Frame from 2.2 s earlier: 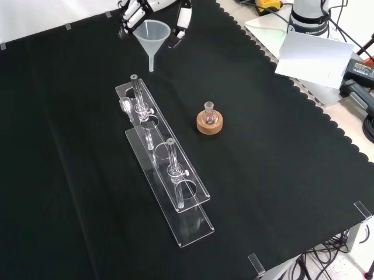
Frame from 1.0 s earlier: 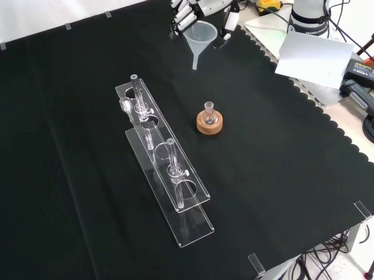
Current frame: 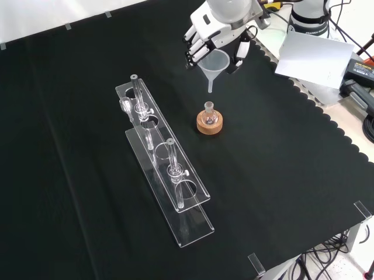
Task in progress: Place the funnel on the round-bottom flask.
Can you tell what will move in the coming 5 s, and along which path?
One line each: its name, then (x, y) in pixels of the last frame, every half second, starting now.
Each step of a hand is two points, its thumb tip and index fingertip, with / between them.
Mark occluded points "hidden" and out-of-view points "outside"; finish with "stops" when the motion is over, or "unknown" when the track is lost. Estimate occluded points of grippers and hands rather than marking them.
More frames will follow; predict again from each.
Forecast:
translucent plastic funnel: (213, 66) (214, 71) (215, 73) (213, 77) (211, 80) (211, 81) (210, 82) (209, 83) (207, 86) (209, 89) (210, 92)
white five-fingered robot hand: (228, 72)/(189, 68) (229, 77)/(190, 73) (229, 81)/(190, 77) (226, 85)/(189, 80) (225, 88)/(187, 83) (223, 90)/(187, 85) (222, 91)/(186, 87) (221, 92)/(186, 87) (220, 95)/(185, 91) (222, 98)/(186, 94) (223, 100)/(188, 97)

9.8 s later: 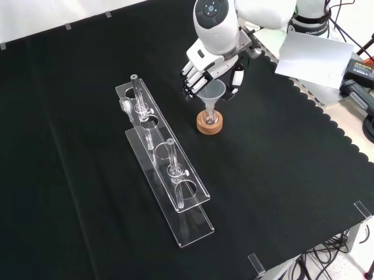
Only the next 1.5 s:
white five-fingered robot hand: (225, 99)/(188, 99) (229, 99)/(186, 99) (236, 98)/(185, 97) (238, 89)/(185, 85)

